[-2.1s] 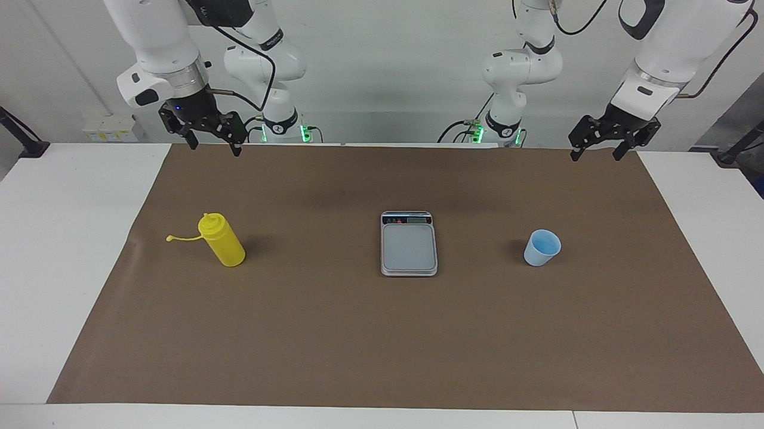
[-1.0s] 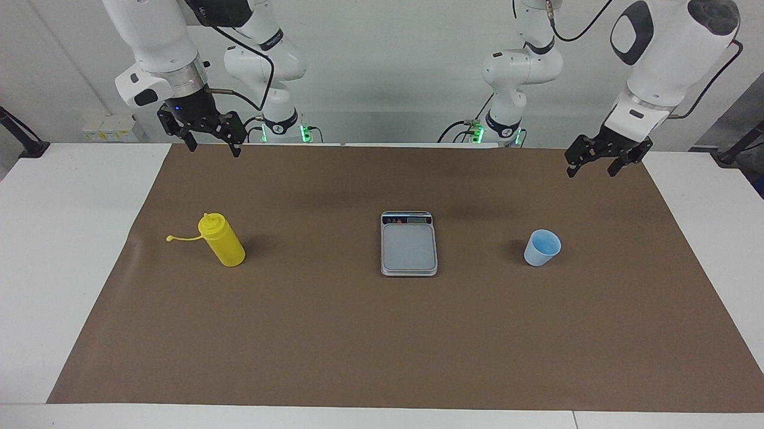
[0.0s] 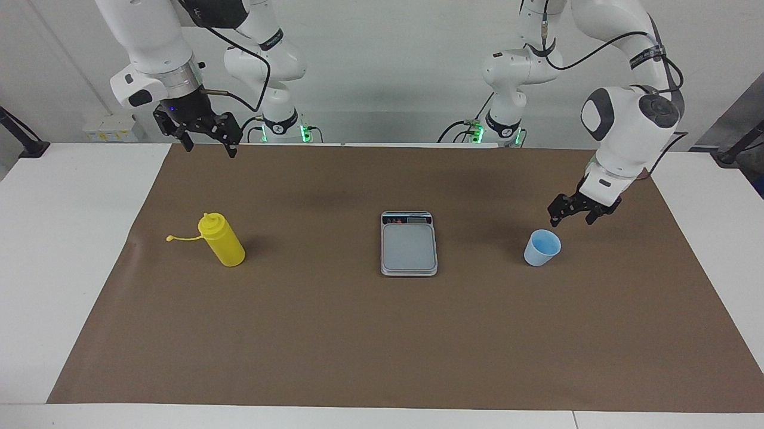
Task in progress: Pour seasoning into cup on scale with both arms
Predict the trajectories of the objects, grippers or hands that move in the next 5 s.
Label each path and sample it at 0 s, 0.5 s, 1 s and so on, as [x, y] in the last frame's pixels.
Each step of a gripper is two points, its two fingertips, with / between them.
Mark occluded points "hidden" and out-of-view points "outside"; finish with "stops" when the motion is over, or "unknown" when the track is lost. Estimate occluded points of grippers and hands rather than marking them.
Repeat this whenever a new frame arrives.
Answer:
light blue cup: [542, 247] [542, 247] [542, 246] [527, 240] [470, 227] [414, 229] [409, 235] stops
left gripper: [189, 150]/[233, 157] [189, 150]/[233, 157] [189, 151]/[233, 157] [189, 152]/[233, 158] [184, 156]/[228, 162] [172, 159]/[216, 164] [170, 158]/[214, 162] [169, 153]/[213, 158] [166, 152]/[210, 156] [154, 160]/[199, 166] [127, 205]/[173, 213]
right gripper: [554, 225]/[590, 223] [548, 242]/[564, 241] [551, 244]/[557, 245] [537, 237]/[543, 238] [479, 223]/[485, 224] [423, 224]/[428, 225] [417, 228]/[424, 231] [421, 232]/[438, 231] [453, 226]/[486, 220] [503, 204]/[544, 200] [540, 188]/[583, 186]

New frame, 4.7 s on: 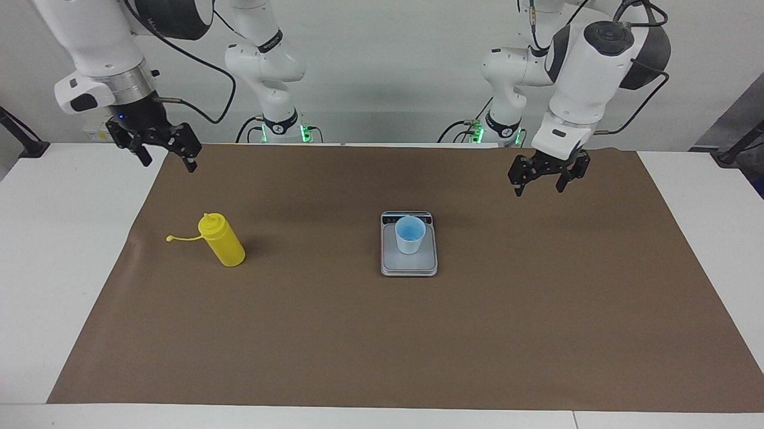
left gripper: [147, 166]/[192, 172] [111, 238]/[157, 247] [141, 271]/[166, 278] [166, 291]/[175, 300] [168, 257]/[180, 284] [192, 233]/[196, 264] [200, 225]/[202, 263] [203, 225]/[204, 264] [205, 219]/[205, 258] [209, 213]/[210, 252] [220, 213]/[223, 251]
right gripper: [518, 195]/[560, 192] [559, 182]/[602, 181] [569, 172]/[613, 172] [577, 163]/[622, 164] stops

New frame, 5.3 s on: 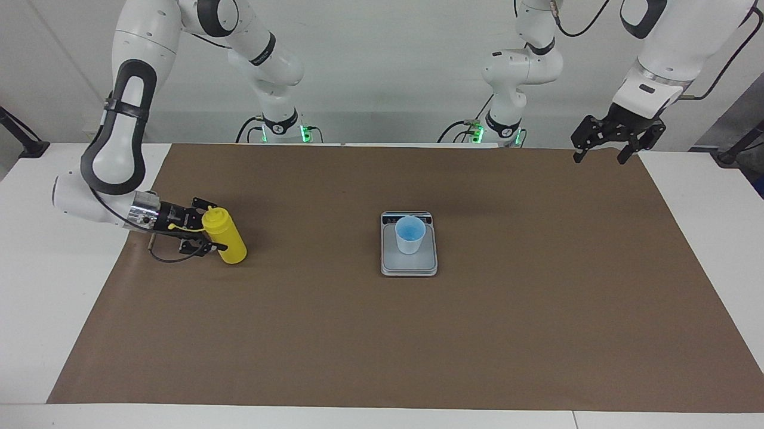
yellow squeeze bottle: [224, 236] [224, 237] [262, 245] [301, 249] [344, 251] [353, 252] [355, 250] [363, 245] [368, 247] stops
left gripper: [223, 212]/[227, 248] [224, 213]/[227, 248] [265, 221]/[264, 255] [306, 229]/[300, 259] [348, 236]/[348, 260] [362, 235]/[360, 258] [362, 232]/[365, 254] [365, 227]/[375, 249] [368, 229]/[380, 251] stops

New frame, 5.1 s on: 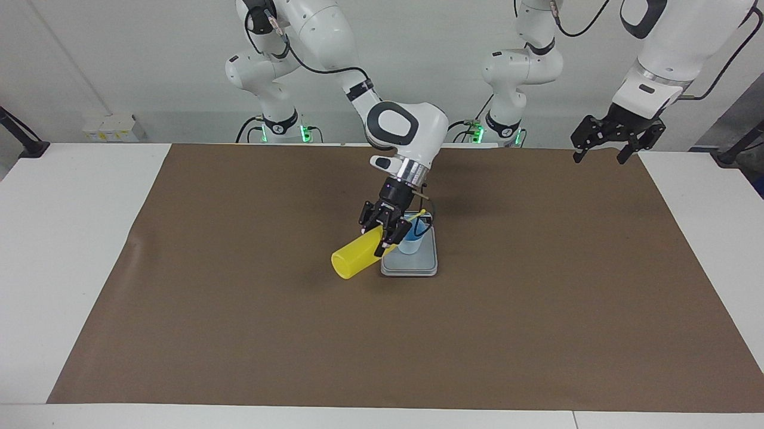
yellow squeeze bottle: [366, 250] [340, 234] [315, 220] [295, 215] [278, 215] [221, 219] [201, 224] [206, 226] [211, 228] stops
left gripper: [364, 232]/[377, 256] [342, 218]/[348, 241] [317, 206]/[320, 229] [292, 200]/[296, 226] [277, 197]/[278, 228] [223, 194]/[222, 230] [202, 198]/[205, 233] [205, 200]/[209, 234] [208, 203]/[212, 236] [201, 206]/[198, 243] [187, 209]/[184, 236]

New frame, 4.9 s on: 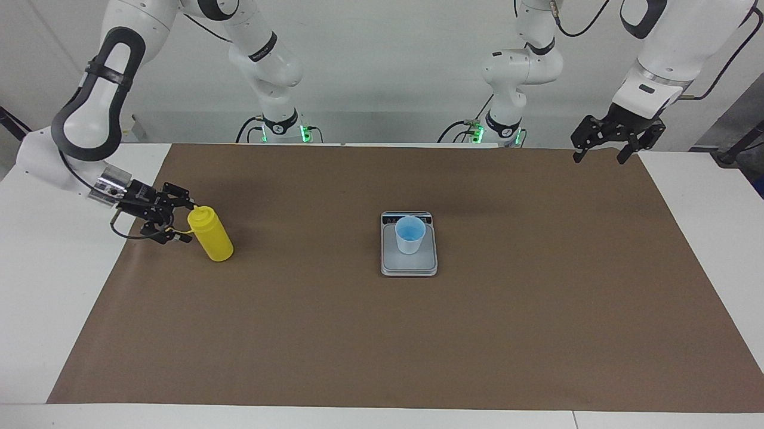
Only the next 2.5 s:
left gripper: [197, 205]/[191, 240] [159, 222]/[164, 228] [177, 217]/[184, 221] [181, 202]/[220, 211] [180, 184]/[221, 193] [185, 164]/[228, 172]

